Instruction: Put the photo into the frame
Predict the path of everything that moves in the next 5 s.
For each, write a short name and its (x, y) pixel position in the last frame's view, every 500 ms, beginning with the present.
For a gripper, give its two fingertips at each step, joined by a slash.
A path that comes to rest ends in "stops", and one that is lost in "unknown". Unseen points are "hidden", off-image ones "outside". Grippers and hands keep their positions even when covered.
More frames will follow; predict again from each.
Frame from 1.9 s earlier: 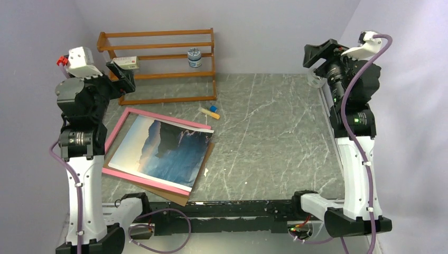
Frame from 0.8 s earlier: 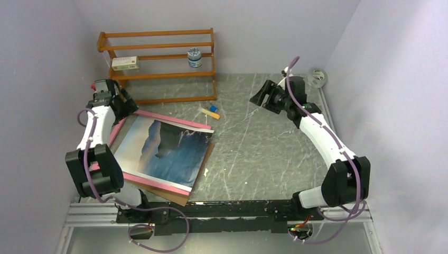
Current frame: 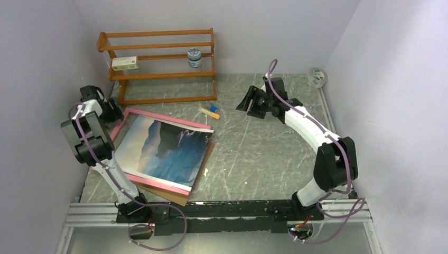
pink wooden picture frame: (155, 149) (155, 149) (156, 149) (163, 144) (166, 138) (172, 135) (176, 135) (178, 137) (179, 138) (187, 138) (209, 125)
seascape photo: (163, 150) (163, 150) (164, 149) (170, 145) (176, 142) (183, 140) (187, 141) (188, 142) (188, 143) stops
clear plastic sheet: (155, 149) (155, 149) (157, 148) (163, 144) (166, 141) (169, 142) (170, 143) (169, 144) stops
robot's left gripper: (109, 127)/(122, 120) (115, 124)/(127, 118) (118, 124)/(125, 121) (120, 122)/(125, 121) (117, 109)/(122, 108) (128, 107)/(131, 107) (134, 103)/(137, 103) (137, 102)/(140, 102) (137, 100)/(140, 100) (126, 93)/(140, 93) (121, 89)/(133, 79)
robot's right gripper: (238, 108)/(247, 113) (234, 109)/(243, 114) (232, 112)/(241, 116) (234, 114)/(242, 118) (234, 116)/(243, 119) (218, 106)/(231, 102) (200, 107)/(211, 97) (201, 112)/(204, 107) (201, 113)/(204, 109) (207, 116)/(211, 112) (221, 108)/(224, 106)

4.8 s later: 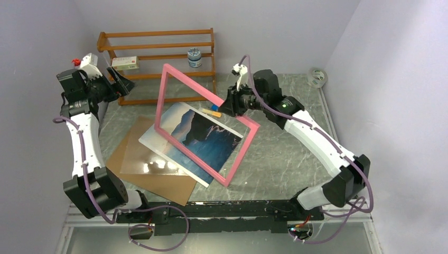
pink wooden picture frame: (202, 126) (224, 123) (247, 119) (286, 115) (286, 109) (277, 112) (273, 116) stops
seascape photo: (191, 144) (191, 144) (191, 144) (191, 144) (191, 144) (191, 144) (191, 144) (191, 144) (191, 144) (191, 144) (181, 142)
robot's left gripper: (121, 89)/(135, 83) (132, 94)/(141, 83) (157, 106)/(165, 96) (169, 114)/(177, 104) (167, 115)/(177, 105) (164, 119)/(175, 109) (161, 122)/(173, 112) (153, 128)/(166, 118) (140, 146)/(153, 132) (148, 142)/(159, 129) (152, 137)/(162, 125)
robot's right gripper: (218, 109)/(222, 107) (230, 108)/(234, 106) (260, 109)/(264, 107) (292, 104)/(298, 103) (277, 100)/(282, 99) (251, 123)/(256, 121) (244, 132)/(248, 131) (233, 128)/(244, 125) (218, 135)/(229, 134) (225, 143)/(239, 145) (216, 140)/(227, 142)

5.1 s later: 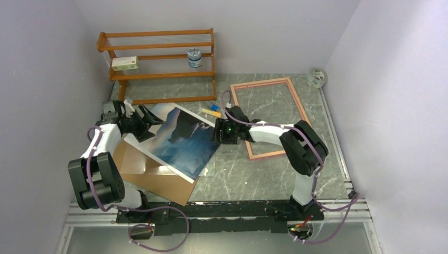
seascape photo: (176, 141) (174, 141) (172, 141) (173, 141) (173, 141) (167, 145) (157, 151) (147, 158) (143, 159) stops
clear plastic sheet: (167, 146) (167, 146) (167, 146) (168, 146) (168, 146) (180, 139) (200, 129) (220, 118) (240, 105) (254, 91) (259, 78)
robot's left gripper: (155, 134)/(164, 122) (155, 135)/(163, 124) (149, 155)/(156, 146) (150, 156)/(156, 147) (158, 154)/(162, 146) (142, 150)/(152, 137) (140, 139)/(151, 126) (144, 142)/(154, 130) (150, 130)/(158, 118) (174, 126)/(179, 110) (185, 122)/(186, 103)
robot's right gripper: (211, 141)/(221, 143) (206, 143)/(216, 144) (209, 155)/(216, 156) (202, 156)/(209, 160) (204, 163)/(205, 164) (206, 156)/(206, 156) (221, 145)/(221, 145) (241, 129)/(241, 129) (260, 109)/(260, 109) (268, 86)/(268, 86) (269, 74)/(269, 74)

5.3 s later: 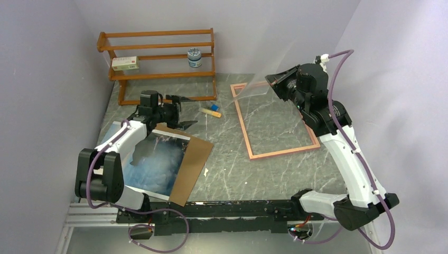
pink wooden picture frame: (272, 117) (272, 117) (272, 117) (272, 117) (272, 117) (272, 117) (272, 117) (272, 117) (272, 117) (270, 119) (263, 124)
clear plastic sheet: (260, 72) (260, 77) (260, 81) (263, 87) (268, 96) (260, 107) (247, 116) (227, 117) (208, 114) (196, 111) (195, 104)
robot's left gripper: (197, 121)/(196, 101) (222, 118)/(220, 98) (226, 118)/(224, 97) (239, 125)/(239, 104) (241, 118)/(240, 104) (244, 107)/(244, 107) (239, 111)/(239, 111) (221, 120)/(221, 120) (200, 121)/(200, 121) (192, 110)/(192, 110) (187, 103)/(187, 103)
robot's right gripper: (268, 76)/(268, 77) (269, 82)/(269, 82) (268, 89)/(268, 89) (273, 94)/(273, 94) (275, 102)/(275, 102) (279, 106)/(282, 112) (299, 123)/(310, 137) (274, 113)/(291, 123) (246, 127)/(261, 131) (241, 140)/(247, 140) (225, 143)/(229, 144)

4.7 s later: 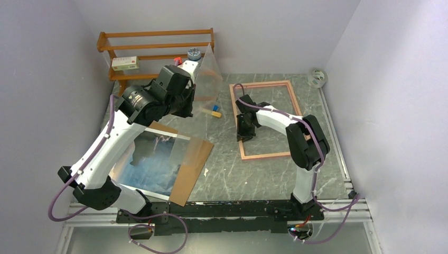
pink wooden picture frame: (269, 120) (260, 126) stops
clear plastic sheet: (196, 109) (194, 101) (204, 91) (239, 74) (241, 63) (239, 66) (242, 73) (246, 80) (250, 95) (253, 112) (255, 115)
robot's left gripper: (192, 108)/(192, 108) (185, 99)/(185, 99) (197, 90)/(197, 90) (226, 71)/(226, 71) (215, 51)/(215, 51) (208, 50)/(208, 50) (204, 53)/(204, 53) (201, 60)/(206, 59) (182, 88)/(198, 85) (189, 112)/(203, 106) (196, 120)/(209, 113)
robot's right gripper: (238, 141)/(242, 141) (219, 141)/(227, 143) (242, 106)/(254, 113) (266, 82)/(275, 89) (269, 71)/(275, 76) (274, 72)/(274, 71) (275, 70)/(273, 70) (273, 73)/(273, 73) (270, 88)/(270, 88) (268, 105)/(268, 105) (268, 101)/(268, 101)

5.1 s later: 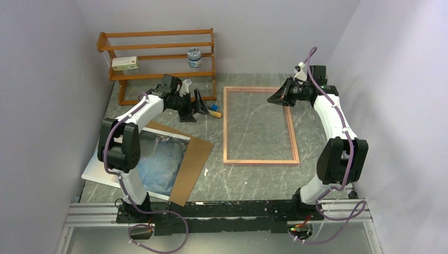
clear plastic sheet: (255, 115) (254, 114) (253, 116) (254, 119) (255, 123) (255, 124) stops
robot's left gripper: (197, 121)/(210, 114) (199, 122)/(212, 115) (206, 126)/(218, 119) (212, 130)/(224, 123) (213, 126)/(224, 121) stops
robot's right gripper: (268, 100)/(268, 100) (267, 95)/(267, 95) (266, 98)/(266, 98) (276, 105)/(276, 105) (275, 107)/(275, 107) (273, 113)/(273, 113) (272, 113)/(272, 113) (271, 110)/(272, 111) (267, 108)/(277, 116) (274, 116)/(287, 125) (279, 123)/(287, 128)

